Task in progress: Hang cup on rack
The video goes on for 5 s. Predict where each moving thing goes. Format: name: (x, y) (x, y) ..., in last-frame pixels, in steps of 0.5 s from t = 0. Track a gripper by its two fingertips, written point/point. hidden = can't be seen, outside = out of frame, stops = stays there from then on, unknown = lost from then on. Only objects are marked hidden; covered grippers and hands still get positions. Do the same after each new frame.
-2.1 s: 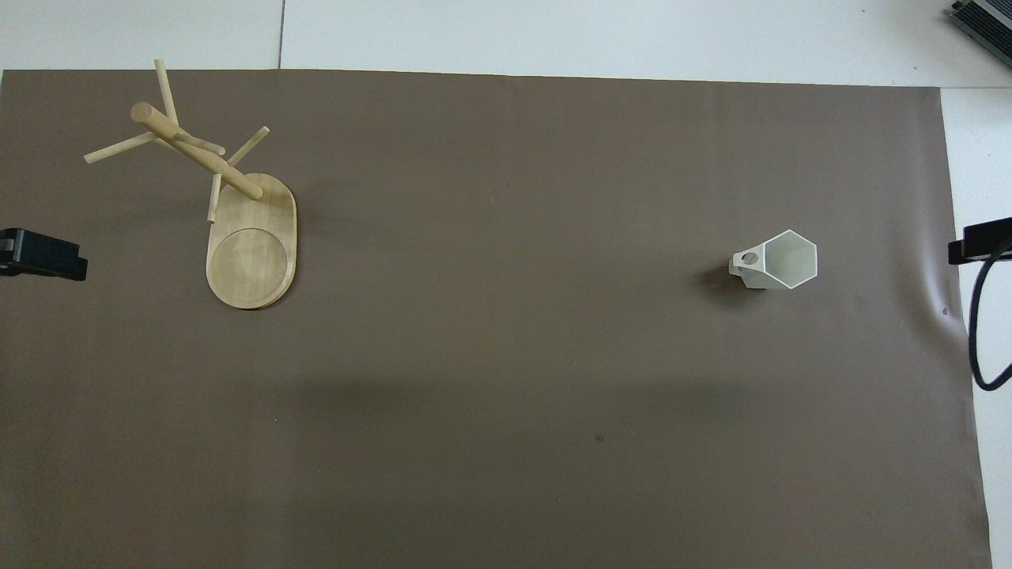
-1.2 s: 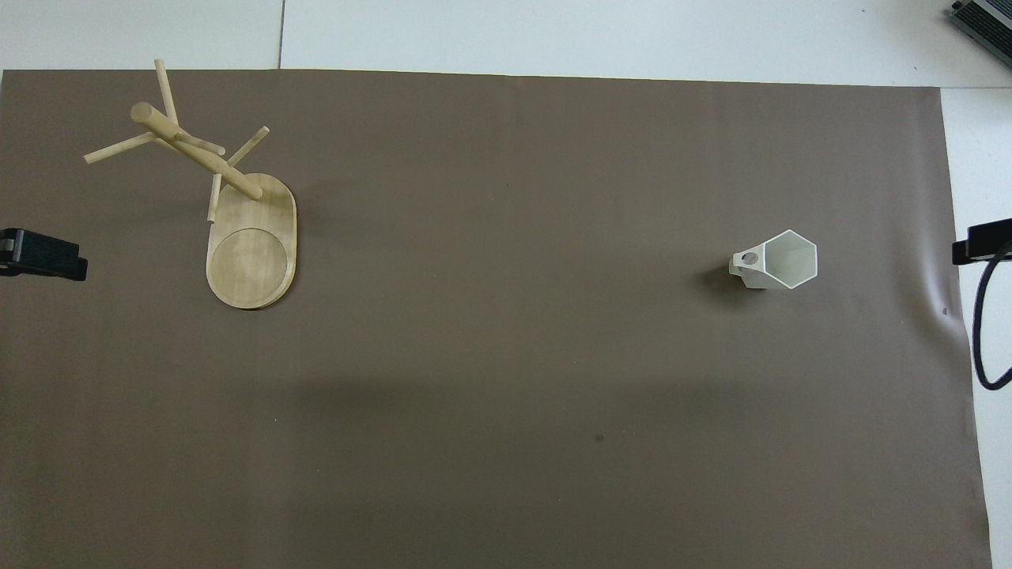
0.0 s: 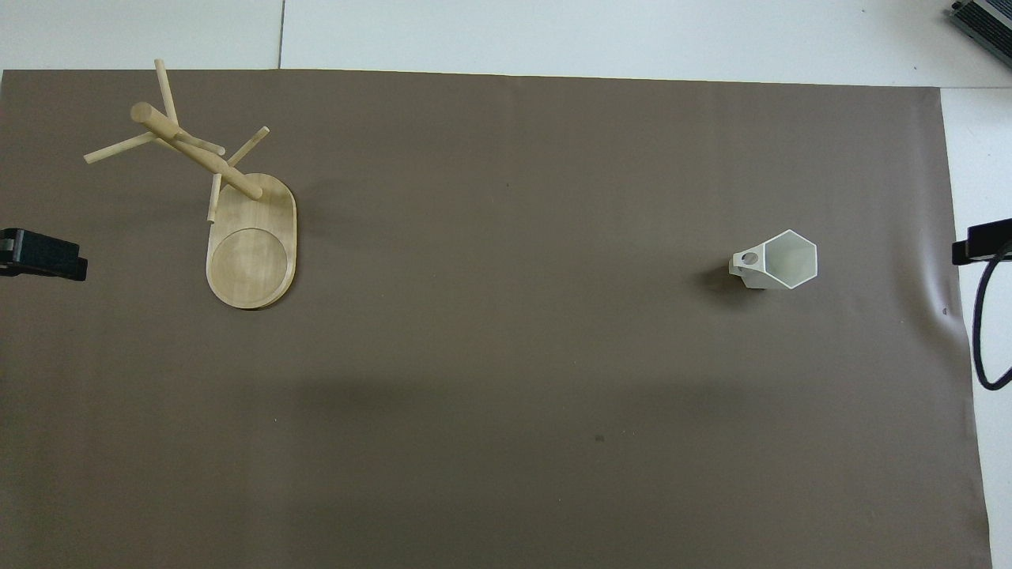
robot's right gripper: outside/(961, 254) outside/(961, 254) outside/(961, 254) outside/(961, 254) outside/(961, 254) outside/(961, 254) outside/(961, 254) outside/(961, 254) outside/(962, 258) outside/(947, 233) (971, 234)/(897, 230)

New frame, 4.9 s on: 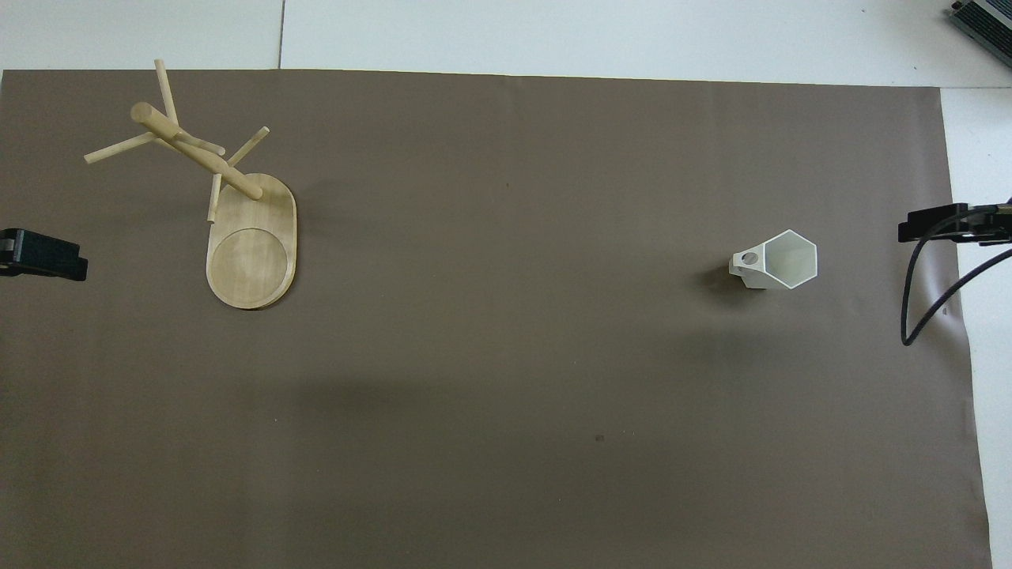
robot's left gripper: (76, 268)/outside (76, 268)/outside (76, 268)/outside (76, 268)/outside (75, 272)/outside (67, 272)/outside (71, 264)/outside (101, 252)/(15, 266) (115, 254)/(36, 294) (131, 262)/(64, 321) (164, 262)/(118, 340)
robot's right gripper: (980, 237)/(904, 233) (923, 219)/(856, 215) (882, 228)/(821, 225) (861, 243)/(802, 241) (851, 258)/(795, 256) (836, 259)/(792, 258) (830, 261)/(795, 260) (822, 263)/(800, 263) (815, 263)/(806, 263) (813, 262)/(810, 262) (800, 247)/(798, 247)

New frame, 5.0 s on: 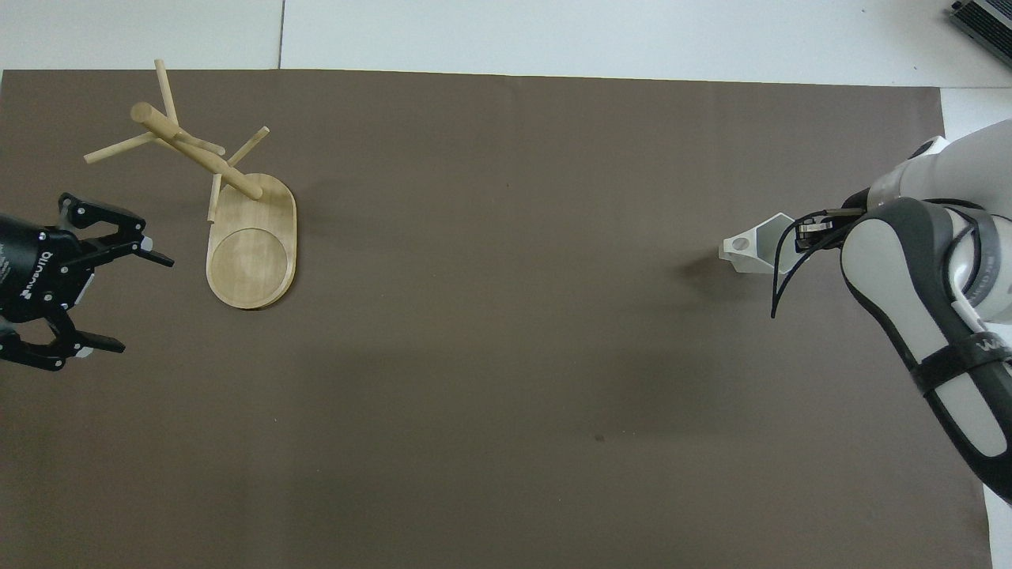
white hexagonal cup: (765, 245) (709, 209) (616, 208) (514, 193) (419, 208) (384, 236) (388, 237) (392, 238) (395, 239) (390, 233) (361, 218)
robot's left gripper: (165, 262)/(118, 340) (169, 237)/(150, 327) (225, 191)/(227, 281) (304, 193)/(313, 278) (347, 196)/(356, 279) (348, 185)/(359, 263) (361, 189)/(369, 265) (371, 201)/(374, 261) (374, 203)/(376, 262) (373, 204)/(376, 262) (329, 209)/(343, 259)
robot's right gripper: (800, 246)/(797, 246) (746, 210)/(744, 210) (649, 211)/(646, 210) (552, 196)/(549, 196) (466, 216)/(464, 215) (435, 242)/(433, 241) (437, 244)/(434, 244) (441, 244)/(438, 244) (451, 251)/(422, 247) (486, 244)/(430, 234) (498, 239)/(437, 227)

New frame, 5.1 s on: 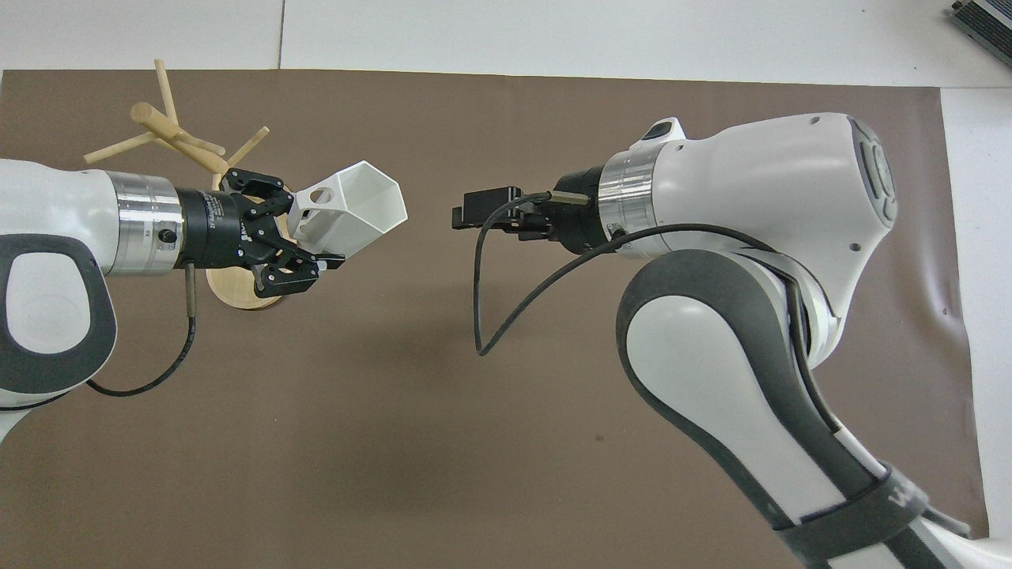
white hexagonal cup: (349, 212) (313, 193) (300, 192) (273, 178) (264, 170) (261, 165) (263, 164) (260, 160) (255, 154) (250, 148) (239, 145)
robot's left gripper: (321, 210)/(339, 256) (287, 208)/(317, 238) (277, 215)/(310, 237) (255, 204)/(291, 220) (248, 197)/(287, 212) (245, 191)/(284, 205) (247, 193)/(287, 207) (241, 186)/(281, 200) (239, 180)/(279, 194) (235, 174)/(275, 187) (227, 174)/(267, 183)
robot's right gripper: (517, 230)/(457, 218) (676, 186)/(616, 174) (808, 170)/(741, 161) (905, 202)/(837, 195) (932, 238)/(860, 231) (945, 253)/(872, 245) (968, 262)/(893, 253) (976, 277)/(900, 268) (973, 276)/(897, 267) (980, 254)/(900, 249) (980, 251)/(900, 247)

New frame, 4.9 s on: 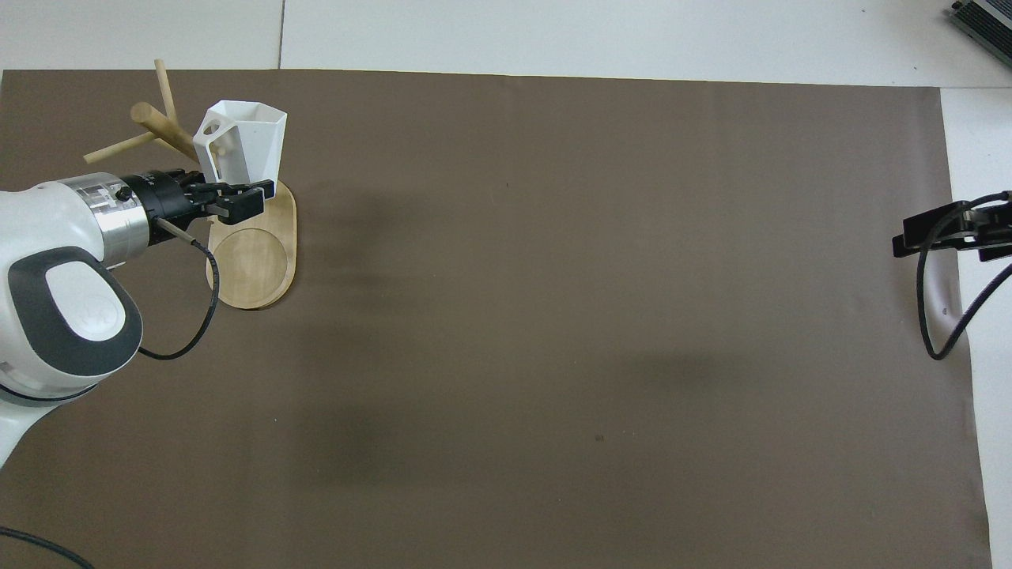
white hexagonal cup: (242, 145) (232, 144) (226, 156) stops
robot's left gripper: (228, 174)/(268, 184) (220, 173)/(261, 180) (198, 172)/(253, 181) (200, 190)/(254, 206) (157, 205)/(217, 236) (104, 204)/(155, 264) (76, 194)/(82, 280) (85, 212)/(28, 277) (80, 268)/outside stops

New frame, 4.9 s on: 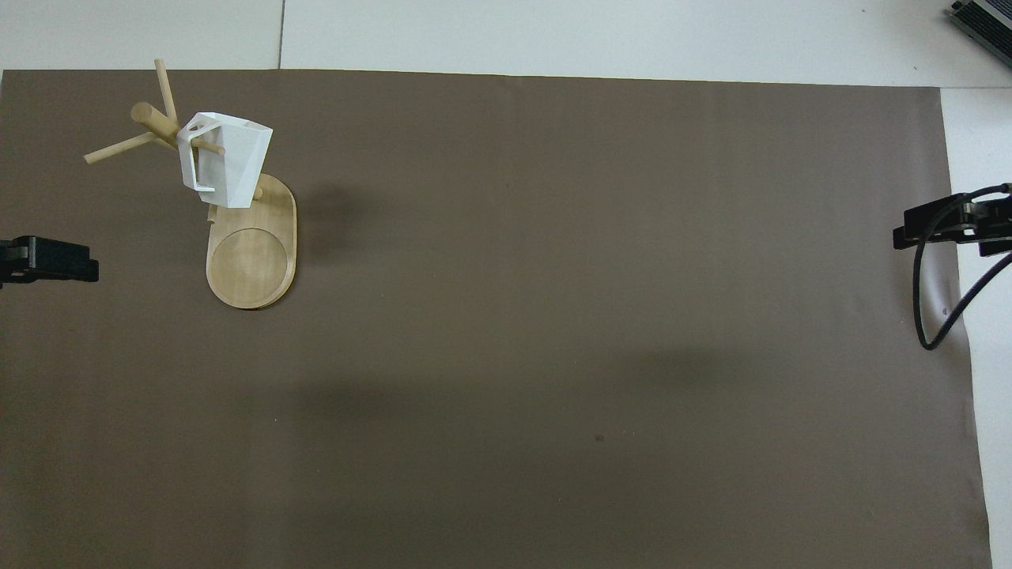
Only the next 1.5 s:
robot's left gripper: (88, 269)/outside (77, 259)/outside (100, 248)/(8, 253) (106, 250)/(15, 254)

